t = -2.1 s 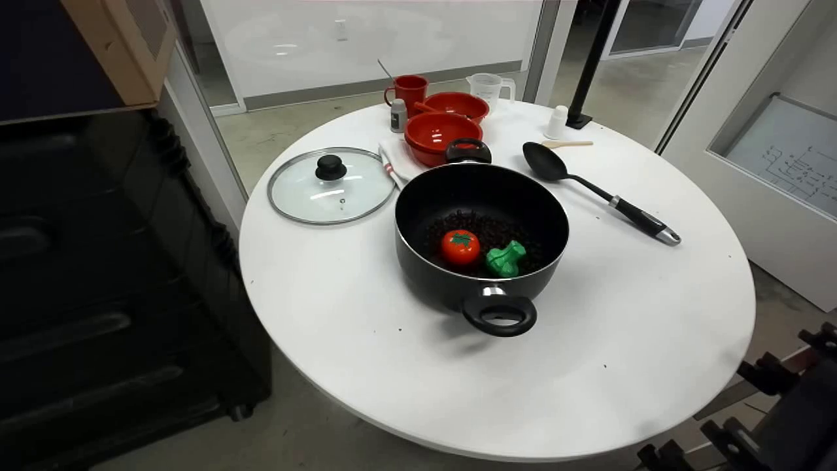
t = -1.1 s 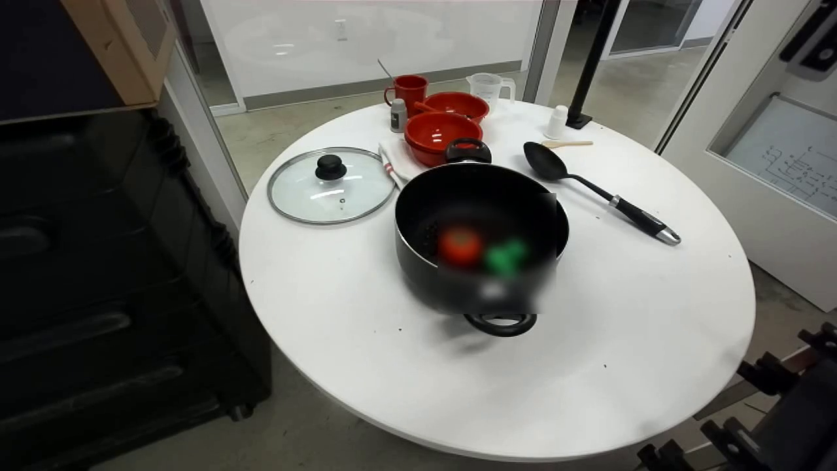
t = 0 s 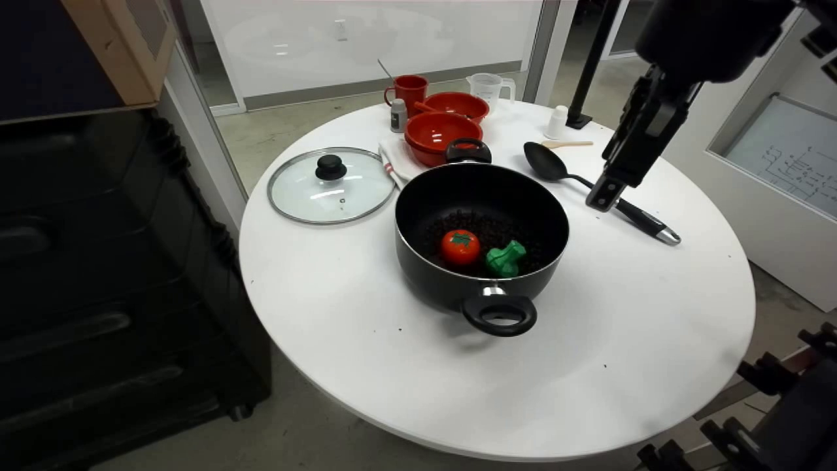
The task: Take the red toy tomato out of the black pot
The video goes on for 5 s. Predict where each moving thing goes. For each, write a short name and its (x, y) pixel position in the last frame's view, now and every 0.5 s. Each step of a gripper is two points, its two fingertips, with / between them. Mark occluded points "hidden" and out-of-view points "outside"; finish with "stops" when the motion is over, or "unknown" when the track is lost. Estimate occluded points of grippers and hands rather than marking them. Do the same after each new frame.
gripper: (605, 161)/(592, 206) (558, 162)/(539, 206) (543, 164)/(519, 200) (526, 175)/(501, 206) (538, 189)/(514, 221) (539, 198)/(515, 230) (515, 213)/(493, 249) (494, 225)/(473, 261) (487, 225)/(466, 258) (481, 239)/(464, 269) (473, 234)/(453, 269)

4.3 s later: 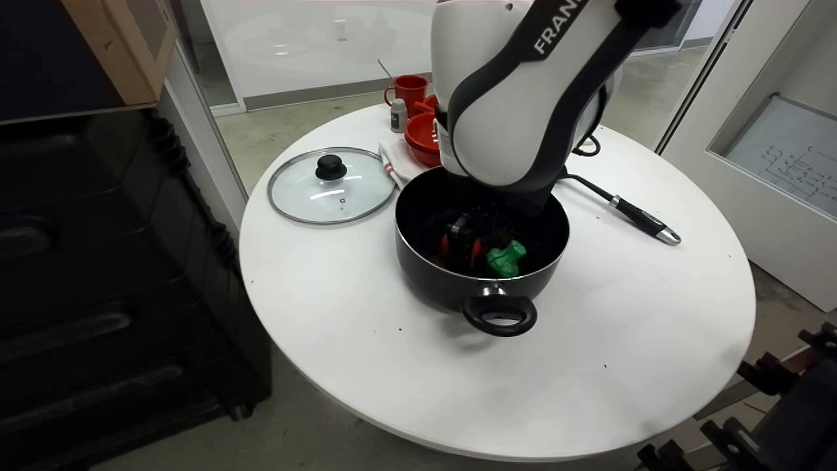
red toy tomato: (460, 247) (460, 247) (466, 236) (472, 224) (487, 185) (535, 136) (574, 127) (568, 157) (556, 181) (551, 189) (548, 195)
gripper: (485, 232)/(466, 265) (475, 237)/(457, 270) (467, 237)/(452, 262) (477, 234)/(463, 259) (488, 177)/(472, 201) (544, 133)/(523, 151) (591, 122)/(566, 134) (576, 163)/(552, 175) (562, 184)/(540, 195) (557, 195)/(536, 207) (555, 192)/(530, 207)

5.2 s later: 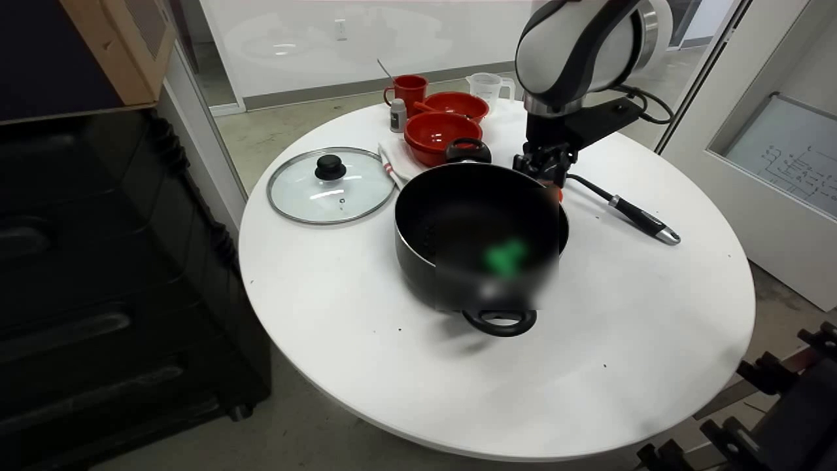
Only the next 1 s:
gripper: (557, 187)/(526, 205) (551, 171)/(519, 188) (556, 118)/(520, 133)

